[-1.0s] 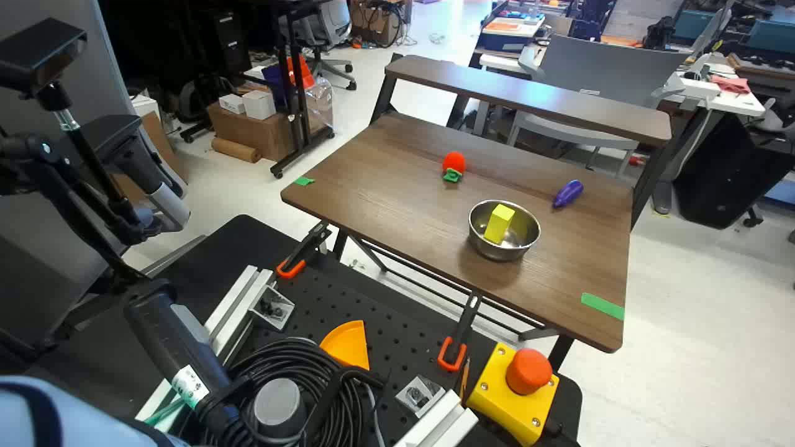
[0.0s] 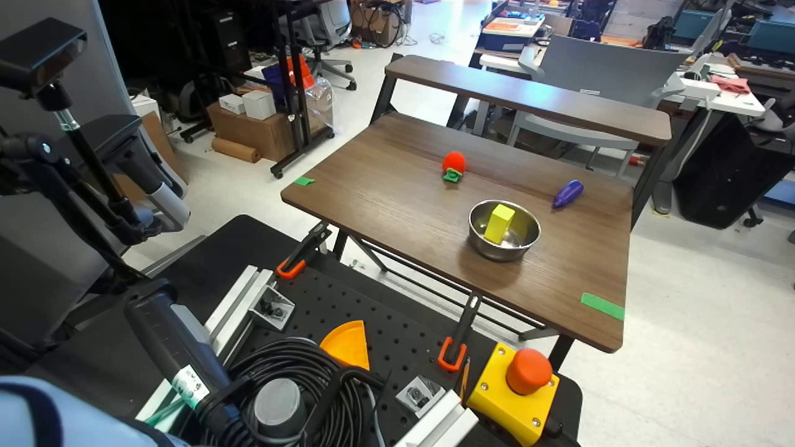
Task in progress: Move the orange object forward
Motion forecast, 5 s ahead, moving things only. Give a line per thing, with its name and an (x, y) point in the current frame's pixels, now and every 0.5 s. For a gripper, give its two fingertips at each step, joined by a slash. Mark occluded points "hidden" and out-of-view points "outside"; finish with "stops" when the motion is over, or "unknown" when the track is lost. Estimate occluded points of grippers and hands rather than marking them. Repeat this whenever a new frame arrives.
orange plush toy with green leaves: (453, 166) (453, 166) (453, 166) (453, 166) (453, 166) (453, 166) (431, 163) (407, 159) (386, 166) (389, 187) (390, 192)
black two-finger gripper: outside (415, 51)/(484, 61) (442, 93)/(501, 102) (443, 124)/(492, 132) (436, 148)/(481, 156) (438, 163)/(473, 170) (419, 158)/(446, 164) (397, 152)/(418, 157) (379, 157)/(396, 161) (379, 186)/(400, 191) (365, 178)/(406, 185)

